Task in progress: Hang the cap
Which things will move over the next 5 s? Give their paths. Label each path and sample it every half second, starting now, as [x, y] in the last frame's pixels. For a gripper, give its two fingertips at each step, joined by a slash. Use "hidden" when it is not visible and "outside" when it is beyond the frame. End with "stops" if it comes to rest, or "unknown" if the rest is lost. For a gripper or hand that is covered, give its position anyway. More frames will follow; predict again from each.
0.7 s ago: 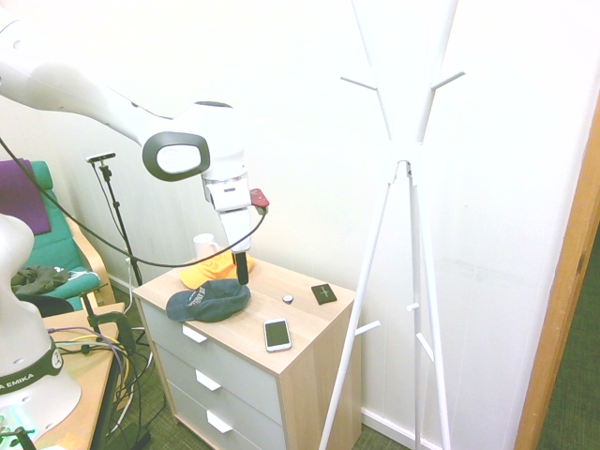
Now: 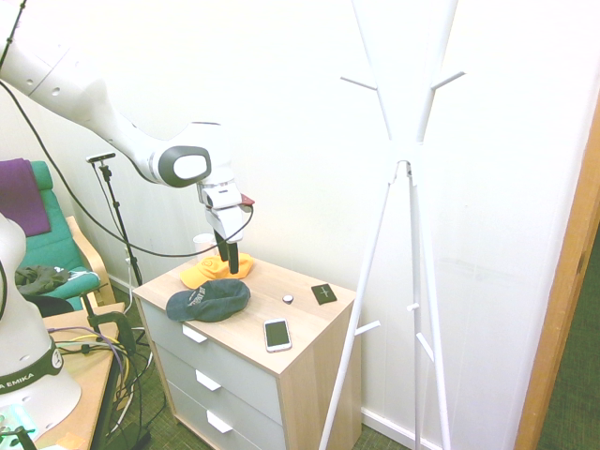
gripper: [236, 273]/[227, 262] [240, 292]/[227, 283] [239, 300]/[223, 295] [237, 300]/[220, 296] [241, 288]/[226, 286] [238, 286]/[232, 286] [236, 289]/[236, 289] [237, 290]/[237, 290] [239, 292]/[234, 291] [239, 302]/[225, 298] [235, 308]/[219, 303]

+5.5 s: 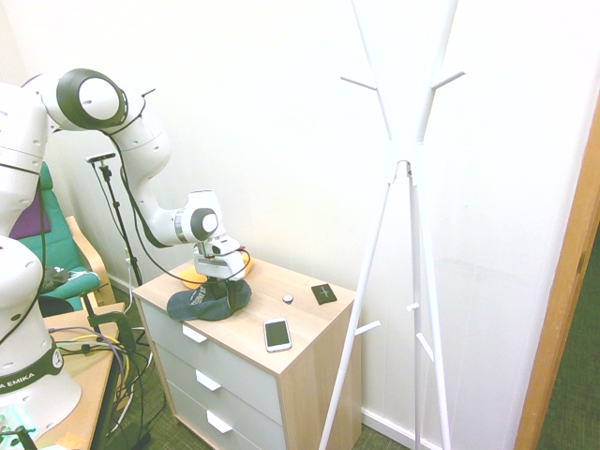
dark blue baseball cap: [211, 299] [213, 300] [218, 296] [249, 259] [283, 189] [299, 135] [318, 119] [337, 113] [346, 134] [349, 140] [350, 145]
gripper: [235, 308]/[220, 304] [232, 306]/[224, 304] [235, 299]/[233, 298] [253, 245]/[253, 245] [271, 137]/[271, 137] [273, 48]/[273, 48] [294, 3]/[294, 3] [325, 52]/[325, 52] [335, 80]/[335, 80] [335, 78]/[334, 82] [335, 70]/[332, 89]

